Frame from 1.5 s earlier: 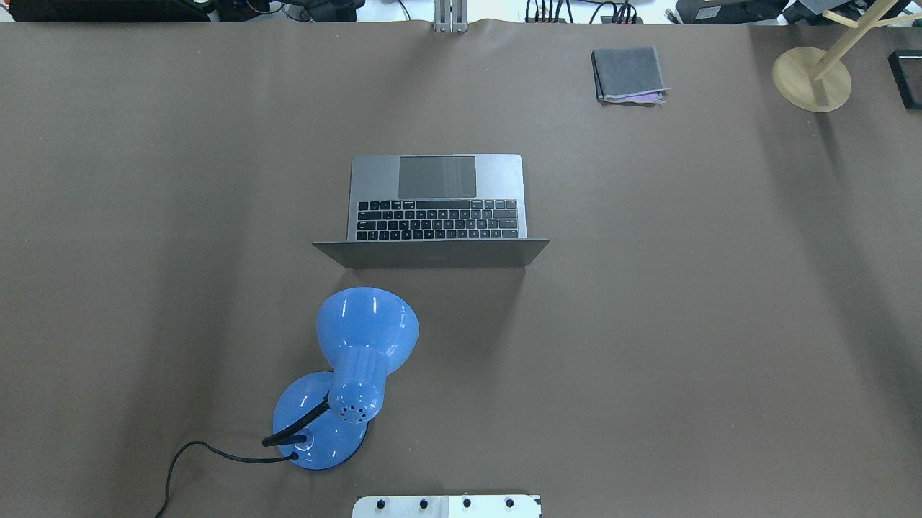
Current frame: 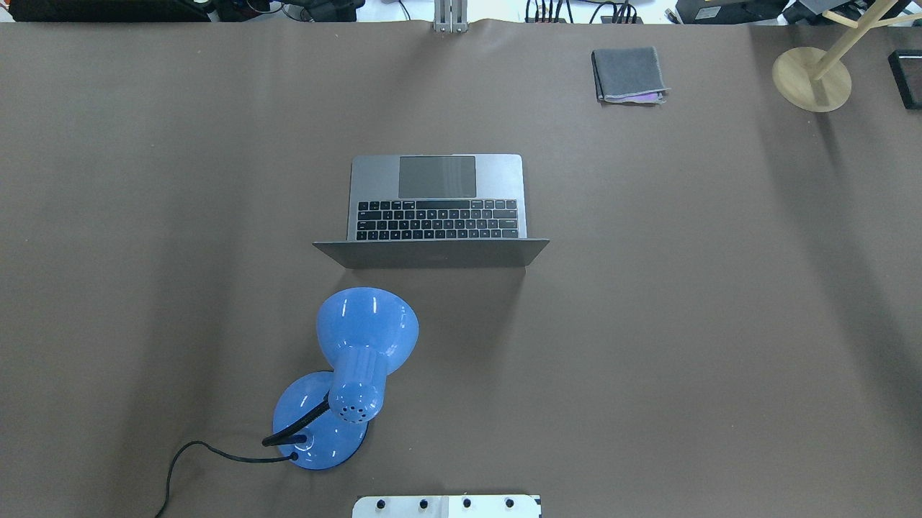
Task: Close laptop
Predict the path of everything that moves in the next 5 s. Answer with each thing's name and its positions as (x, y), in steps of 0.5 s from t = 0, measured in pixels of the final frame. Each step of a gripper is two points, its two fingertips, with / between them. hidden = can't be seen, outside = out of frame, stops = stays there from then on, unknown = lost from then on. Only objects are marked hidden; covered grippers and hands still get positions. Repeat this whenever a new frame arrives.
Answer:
robot's left gripper: outside outside outside (37, 229)/(93, 211) (213, 292)/(242, 283) (296, 303)/(296, 303) (317, 294)/(317, 294) (333, 276)/(333, 276) (340, 253)/(340, 253) (356, 208)/(356, 208) (370, 168)/(370, 168)
robot's right gripper: outside outside (907, 185)/outside (766, 206)/(813, 211) (641, 250)/(664, 255) (575, 277)/(575, 277) (546, 268)/(546, 268) (541, 237)/(541, 237) (539, 205)/(539, 205) (518, 166)/(518, 166) (510, 145)/(510, 145)

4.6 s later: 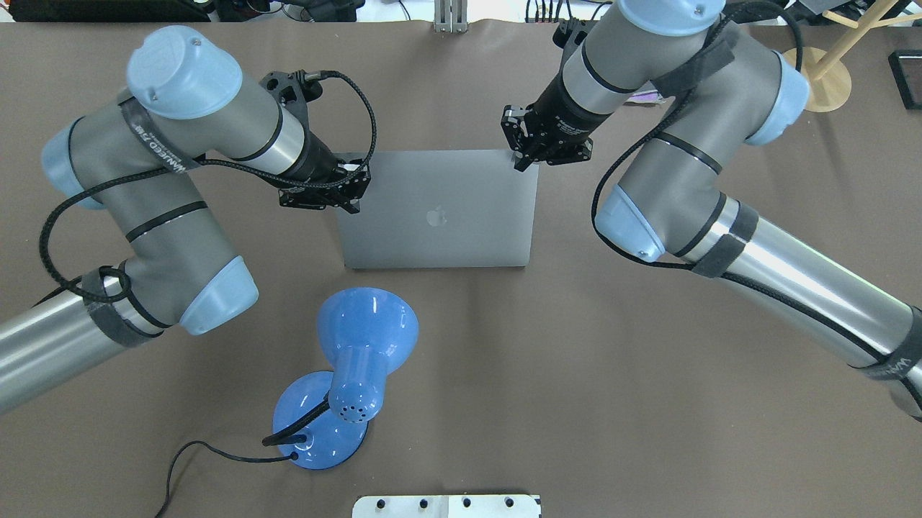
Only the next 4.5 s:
robot's left gripper: (357, 201)/(357, 201) (371, 164)/(371, 164) (371, 162)/(371, 162) (368, 161)/(379, 159) (241, 153)/(289, 149) (12, 142)/(67, 157) outside outside stops
robot's right gripper: (516, 161)/(516, 161) (509, 143)/(509, 143) (511, 155)/(511, 155) (511, 159)/(511, 159) (592, 128)/(613, 138) (759, 142)/(805, 155) (916, 196)/outside outside outside outside

